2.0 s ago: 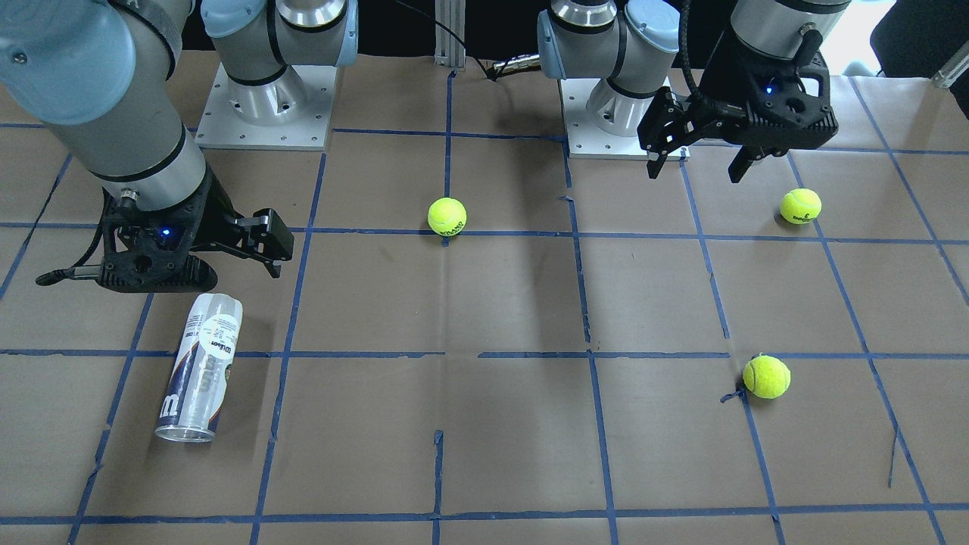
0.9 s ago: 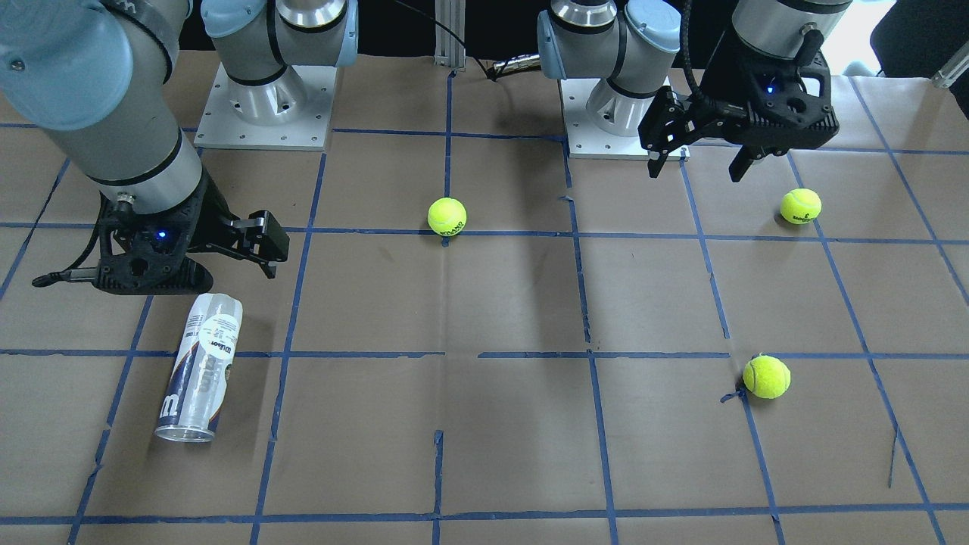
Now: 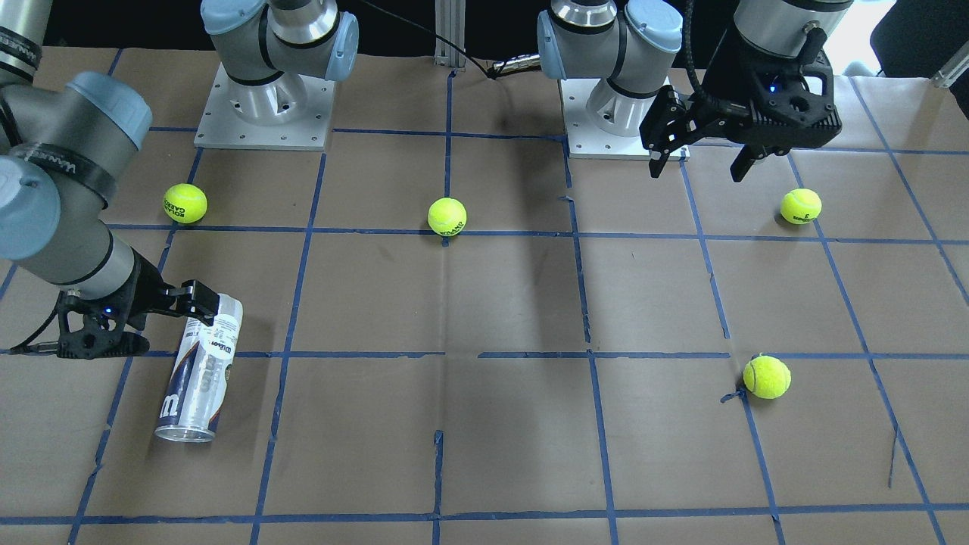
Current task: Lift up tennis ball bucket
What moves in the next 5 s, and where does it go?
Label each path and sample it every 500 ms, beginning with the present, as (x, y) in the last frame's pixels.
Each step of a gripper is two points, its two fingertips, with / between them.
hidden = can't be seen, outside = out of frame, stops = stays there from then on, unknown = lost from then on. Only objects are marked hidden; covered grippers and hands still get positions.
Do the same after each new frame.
clear Wilson tennis ball can: (200, 368) (199, 368) (199, 368) (201, 369) (255, 376) (324, 383) (377, 395) (412, 410) (427, 426) (440, 440) (441, 441)
robot's left gripper: (731, 176)/(656, 173) (732, 177)/(657, 173) (732, 177)/(657, 173) (731, 177)/(656, 174) (730, 178)/(656, 174) (731, 178)/(656, 174) (731, 178)/(656, 175) (730, 181)/(655, 177) (721, 188)/(646, 183) (694, 237)/(627, 233) (655, 316)/(594, 312)
robot's right gripper: (212, 325)/(150, 328) (219, 346)/(160, 347) (229, 358)/(174, 358) (227, 363)/(187, 363) (258, 366)/(225, 373) (348, 365)/(319, 391) (391, 386)/(376, 422) (417, 401)/(411, 439) (430, 409)/(427, 449) (432, 402)/(428, 458) (418, 412)/(398, 473)

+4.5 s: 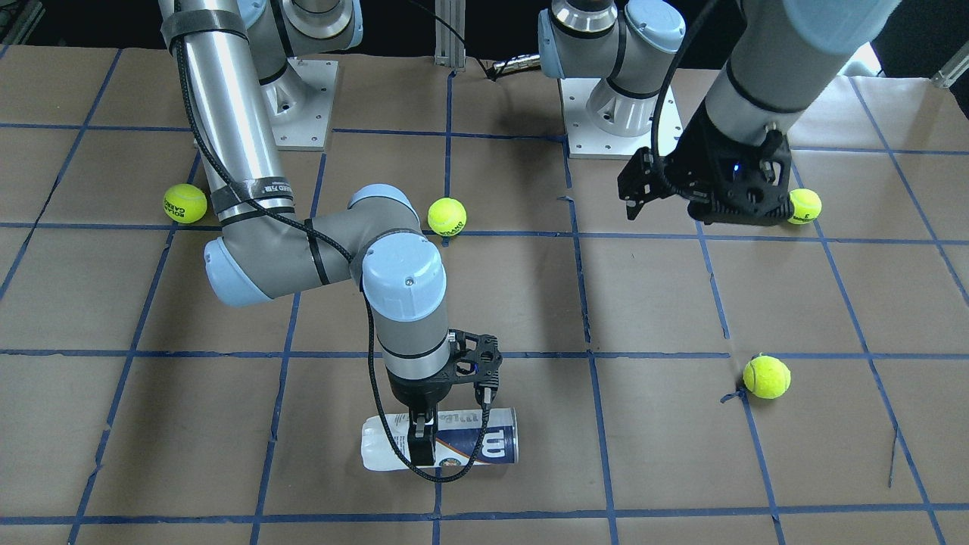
clear Wilson tennis ball can: (441, 441) (441, 441) (441, 441) (440, 440) (432, 439) (424, 438) (421, 428) (434, 420) (482, 424) (531, 428) (533, 427)
robot's left gripper: (693, 240)/(626, 236) (652, 320)/(592, 316) (577, 396)/(525, 392) (532, 424)/(486, 422) (514, 436)/(472, 434) (483, 434)/(468, 432) (452, 411)/(448, 411) (430, 399)/(426, 398) (470, 392)/(465, 391) (508, 409)/(503, 408) (505, 407)/(489, 402)
robot's right gripper: (432, 402)/(427, 459) (416, 412)/(394, 473) (343, 382)/(276, 430) (258, 305)/(176, 330) (242, 283)/(160, 287) (240, 280)/(159, 280) (242, 280)/(161, 280) (245, 280)/(164, 280) (253, 278)/(173, 279) (260, 278)/(179, 279) (259, 279)/(180, 280)

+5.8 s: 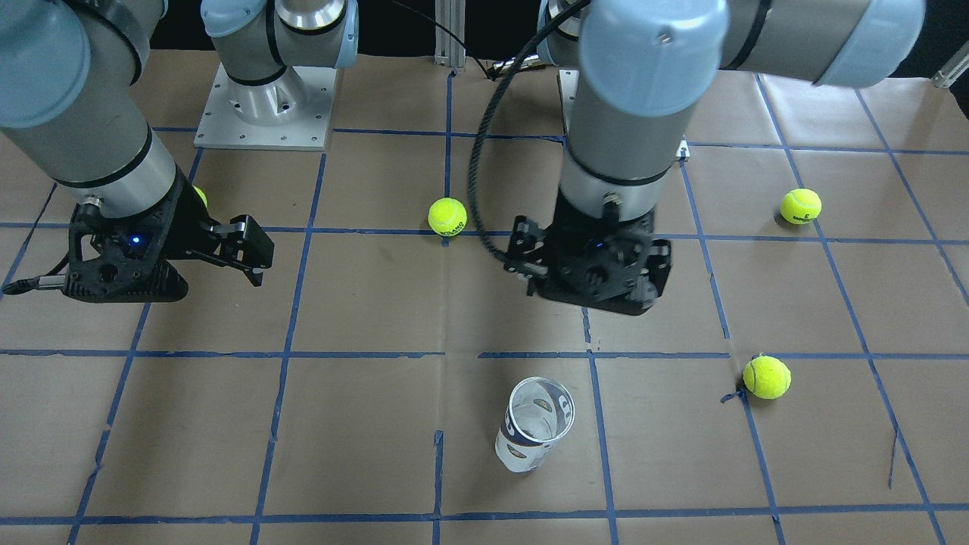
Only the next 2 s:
robot's left gripper: (612, 308)/(531, 293) (704, 201)/(621, 192) (695, 209)/(619, 206) stops

